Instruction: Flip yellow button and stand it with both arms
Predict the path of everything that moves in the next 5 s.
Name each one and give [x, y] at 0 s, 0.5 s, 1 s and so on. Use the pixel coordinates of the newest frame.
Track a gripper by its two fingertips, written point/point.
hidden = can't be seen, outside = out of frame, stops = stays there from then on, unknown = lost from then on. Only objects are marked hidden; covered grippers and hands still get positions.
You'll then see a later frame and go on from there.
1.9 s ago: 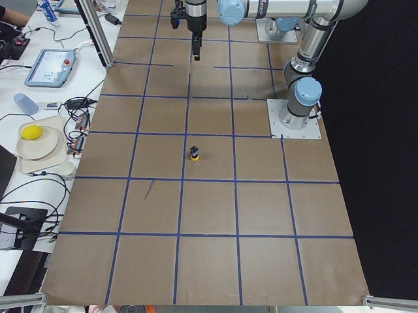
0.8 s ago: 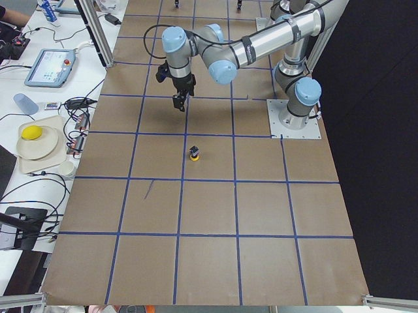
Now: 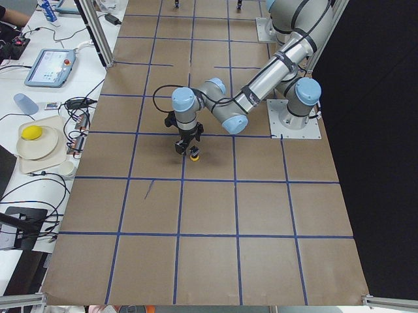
yellow push button with black body: [194, 153] [194, 153] [194, 153] [193, 147] [193, 123] [198, 76] hidden hidden hidden hidden hidden
robot's left gripper: [186, 155]/[198, 142] [190, 156]/[202, 143] [190, 157]/[199, 147] [191, 153]/[196, 148] [191, 124]/[196, 118] [196, 79]/[200, 72] [196, 45]/[198, 36] [199, 15]/[200, 5] [204, 2]/outside outside outside

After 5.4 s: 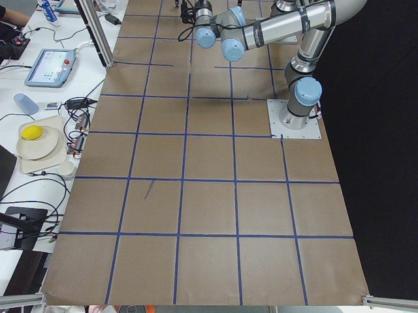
robot's left gripper: outside outside outside outside outside [202, 0]/outside [200, 4]/outside [198, 26]/[199, 5] [189, 52]/[191, 35] [187, 61]/[191, 47] [193, 57]/[196, 43]

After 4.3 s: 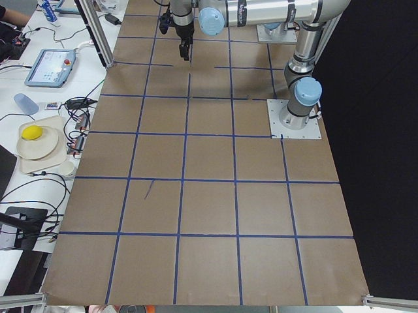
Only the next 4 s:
robot's left gripper: [187, 61]/[190, 46] [191, 59]/[194, 45] [195, 57]/[198, 44] stops

